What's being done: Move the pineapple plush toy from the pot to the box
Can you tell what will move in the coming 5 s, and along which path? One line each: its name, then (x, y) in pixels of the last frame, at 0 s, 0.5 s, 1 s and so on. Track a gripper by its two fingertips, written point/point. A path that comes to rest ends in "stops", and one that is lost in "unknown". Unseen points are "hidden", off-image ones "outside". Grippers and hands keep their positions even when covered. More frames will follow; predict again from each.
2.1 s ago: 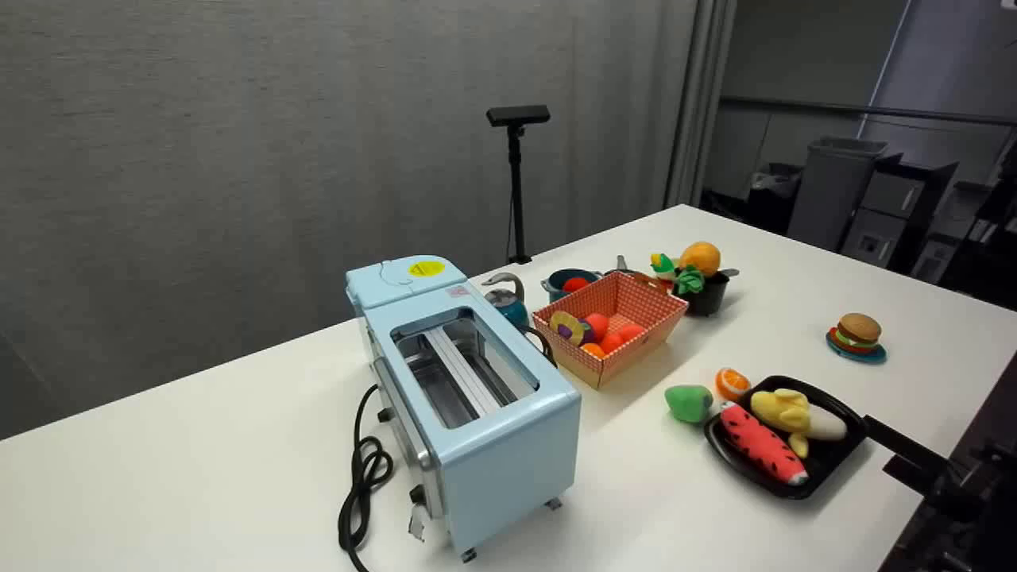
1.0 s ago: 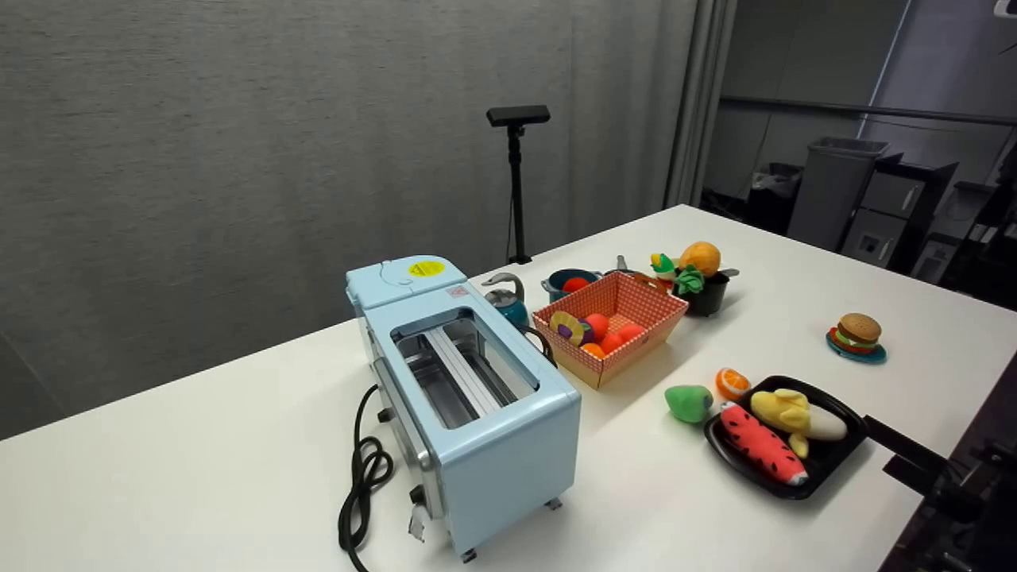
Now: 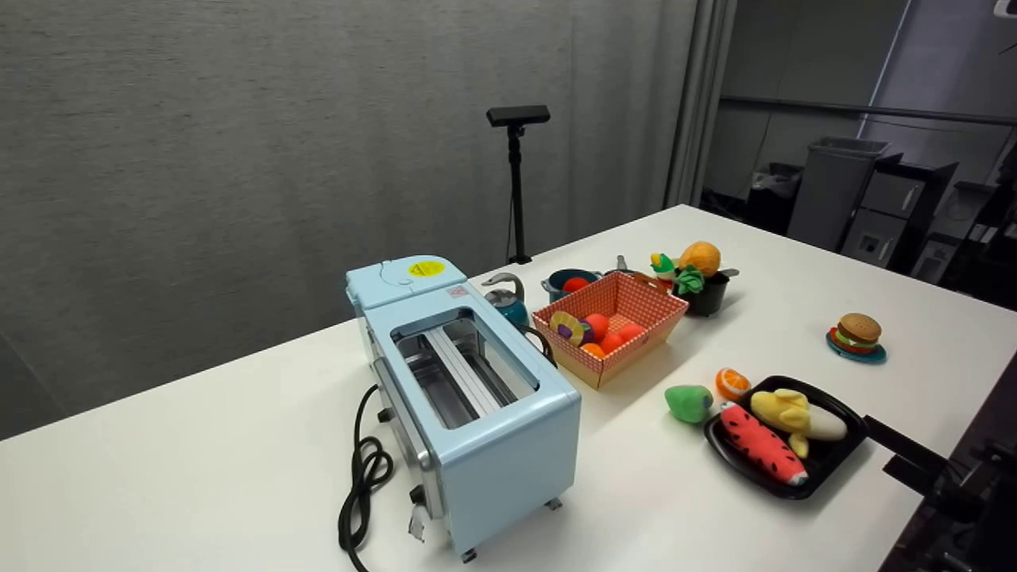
gripper: (990, 222)/(996, 257) (981, 215)/(985, 249) (948, 207)/(937, 233) (923, 189)/(890, 204) (923, 181)/(876, 187) (922, 163)/(873, 166) (918, 149)/(868, 152) (911, 165)/(860, 167) (880, 196)/(831, 201) (832, 220)/(790, 230) (798, 220)/(762, 232)

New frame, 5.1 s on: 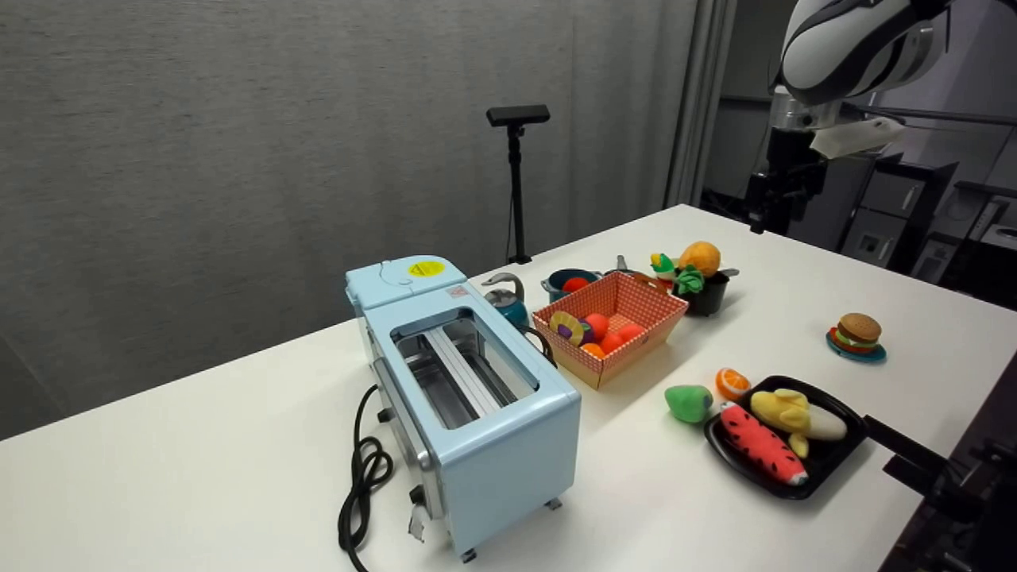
gripper: (796, 220)/(759, 232) (783, 221)/(749, 234) (771, 227)/(739, 240) (764, 232)/(733, 246) (758, 245)/(728, 259) (748, 245)/(718, 259) (733, 236)/(703, 249) (728, 234)/(699, 247) (725, 238)/(696, 251) (721, 242)/(693, 256) (724, 246)/(695, 259)

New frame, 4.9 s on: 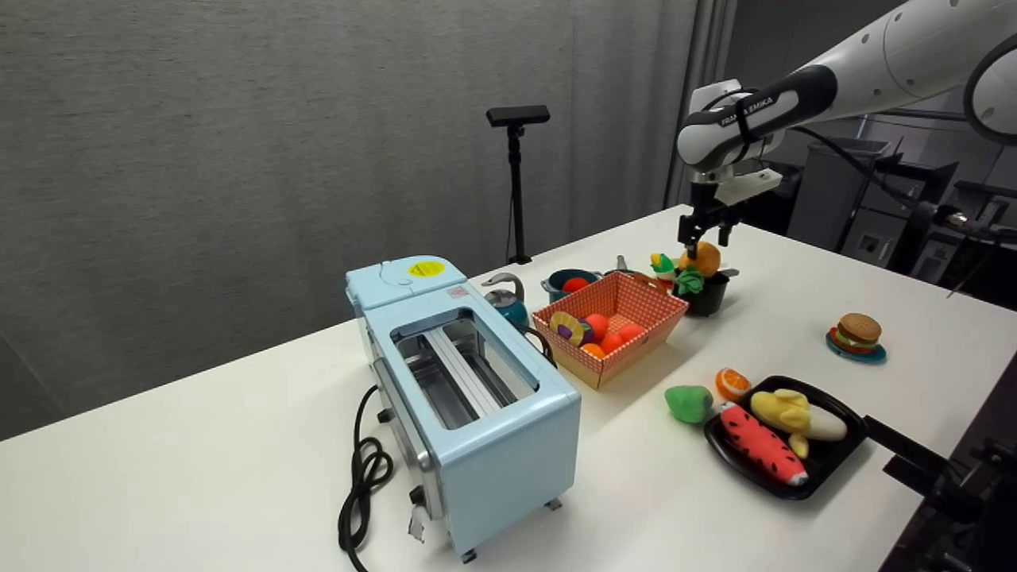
pineapple plush toy: (696, 265) (699, 265) (698, 266) (691, 267) (683, 265) (679, 254) (678, 249) (674, 256) (670, 263) (663, 268) (657, 271)
gripper: (724, 245)/(695, 258) (722, 258)/(694, 271) (720, 264)/(708, 270) (705, 269)/(700, 271) (693, 265)/(688, 268) (690, 251)/(685, 254) (690, 245)/(685, 248) (685, 251)/(681, 254) (682, 259)/(678, 263) (674, 263)/(670, 267) (667, 266)/(664, 271)

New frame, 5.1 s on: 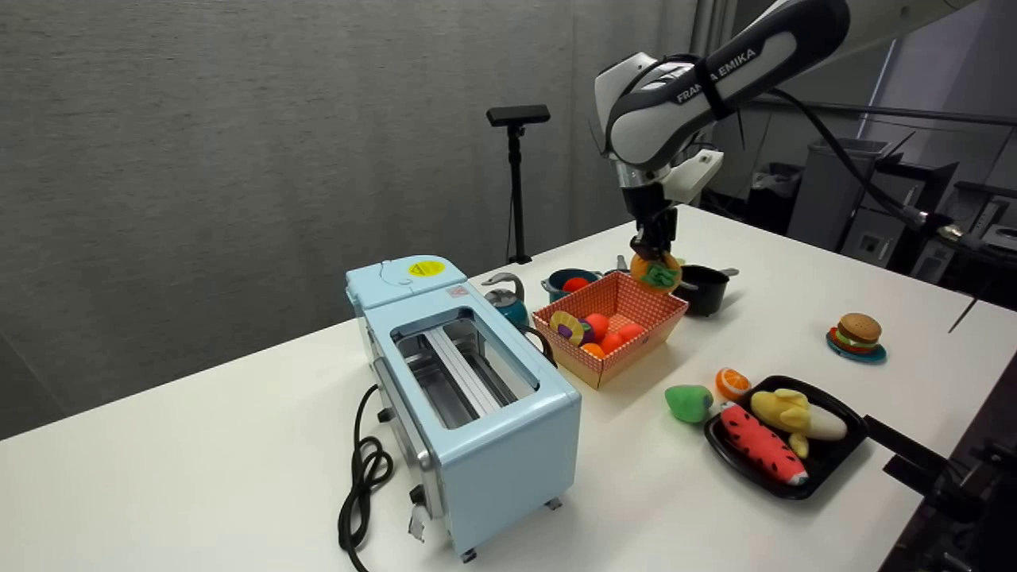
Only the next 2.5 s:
pineapple plush toy: (656, 272) (655, 279) (651, 288) (647, 297) (624, 312) (620, 315)

